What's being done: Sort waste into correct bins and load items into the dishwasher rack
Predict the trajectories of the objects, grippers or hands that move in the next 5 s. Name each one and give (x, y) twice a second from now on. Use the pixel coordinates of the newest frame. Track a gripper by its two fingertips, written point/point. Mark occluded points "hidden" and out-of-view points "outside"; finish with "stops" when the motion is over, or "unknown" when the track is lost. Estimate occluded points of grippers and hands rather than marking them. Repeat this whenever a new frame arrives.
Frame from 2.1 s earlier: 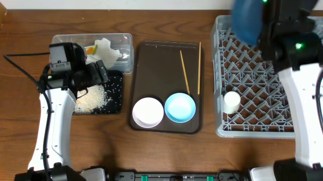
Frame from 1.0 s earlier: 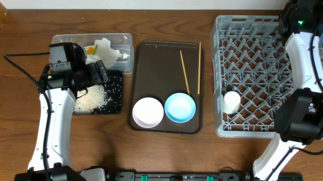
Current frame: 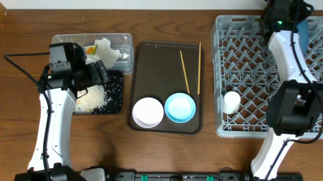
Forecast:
light blue bowl: (180, 108) (180, 108) (180, 108) (180, 108) (180, 108) (180, 102) (203, 73) (249, 27) (263, 21) (262, 29) (264, 30)
robot's right gripper: (303, 15)/(313, 6) (283, 16)/outside (219, 33)/(240, 17) (183, 70)/(193, 65) (188, 96)/(194, 94) (189, 102)/(189, 102) (213, 60)/(213, 60) (277, 25)/(277, 25) (262, 22)/(262, 22) (273, 23)/(273, 23) (275, 21)/(275, 21)

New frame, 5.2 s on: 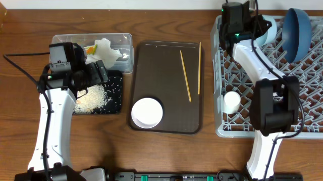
light blue bowl: (265, 30) (256, 32) (245, 41) (240, 48) (240, 48) (240, 48) (240, 48) (240, 48) hidden hidden hidden
pale pink bowl: (147, 113) (147, 113) (147, 113) (147, 113) (147, 113) (147, 112) (150, 109) (167, 91) (233, 33) (266, 52) (269, 61)
robot's right gripper: (271, 24)/(271, 24) (255, 28)/(258, 25) (238, 32)/(253, 19) (209, 36)/(230, 21) (159, 86)/(173, 80) (155, 105)/(163, 103) (161, 105)/(161, 105) (177, 88)/(177, 88) (270, 36)/(270, 36) (274, 54)/(274, 54) (273, 59)/(273, 59)

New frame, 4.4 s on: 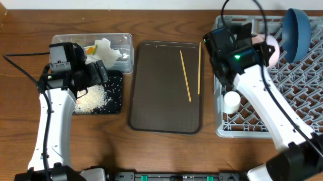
pale pink bowl: (265, 51) (268, 59) (272, 68) (268, 68) (260, 70) (253, 71) (245, 83) hidden (244, 83) stops
robot's right gripper: (273, 51)/(273, 51) (273, 59)/(273, 59) (277, 62)/(277, 62) (275, 62)/(275, 62) (275, 63)/(275, 63) (249, 69)/(260, 60) (233, 68)/(253, 55) (187, 45)/(208, 39) (178, 66)/(189, 66) (183, 79)/(189, 79) (186, 89)/(190, 89)

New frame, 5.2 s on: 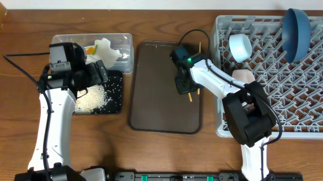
wooden chopstick: (186, 76) (219, 57) (252, 38) (263, 45) (263, 55) stops
wooden chopstick: (199, 68) (199, 68) (199, 68) (199, 68) (199, 68) (199, 68) (199, 68) (199, 68) (198, 68) (198, 70) (200, 53)
robot's right gripper: (188, 89)/(188, 89) (189, 79)/(189, 79) (249, 49)/(250, 49) (265, 57)/(274, 56) (218, 46)/(229, 44) (192, 65)/(199, 65) (194, 65)/(202, 66) (194, 69)/(202, 69) (196, 71)/(199, 72) (198, 76)/(198, 76) (196, 66)/(196, 66)

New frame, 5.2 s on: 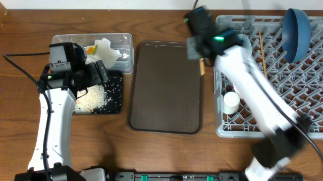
wooden chopstick: (200, 44) (257, 46) (267, 61) (267, 64) stops
robot's right gripper: (203, 45)/(203, 45) (265, 47)/(266, 47) (264, 59)/(281, 56) (243, 56)/(273, 51) (240, 87)/(276, 77) (271, 115)/(315, 109) (263, 92)/(301, 93) (241, 96)/(271, 95) (237, 103)/(265, 101) stops

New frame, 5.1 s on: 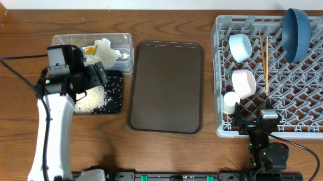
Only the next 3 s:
robot's left gripper: (82, 78)/(105, 71) (85, 75)/(111, 75) (87, 97)/(113, 99) (88, 100)/(114, 102) stops

